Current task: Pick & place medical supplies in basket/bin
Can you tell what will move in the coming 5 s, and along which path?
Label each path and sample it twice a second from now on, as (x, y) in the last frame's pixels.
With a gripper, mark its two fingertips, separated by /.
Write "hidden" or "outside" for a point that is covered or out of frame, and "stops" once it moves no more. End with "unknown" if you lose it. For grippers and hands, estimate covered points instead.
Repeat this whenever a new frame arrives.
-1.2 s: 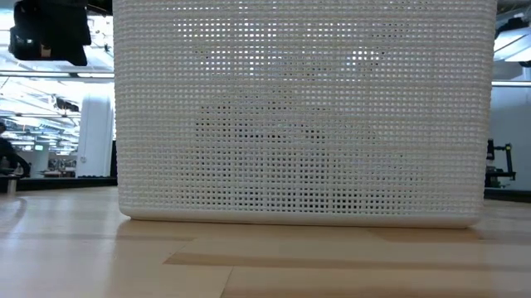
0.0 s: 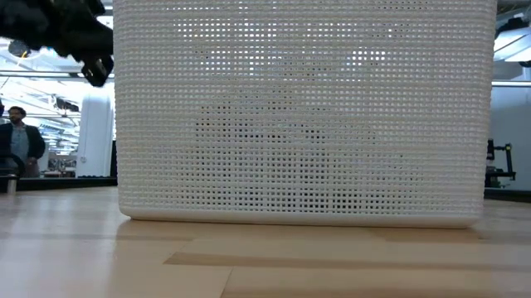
left gripper: (143, 73)/(133, 66) (156, 106)/(146, 99) (159, 115)/(149, 108) stops
right gripper: outside outside outside outside outside (444, 50)/(456, 43) (436, 84)/(448, 77) (430, 106)/(443, 99) stops

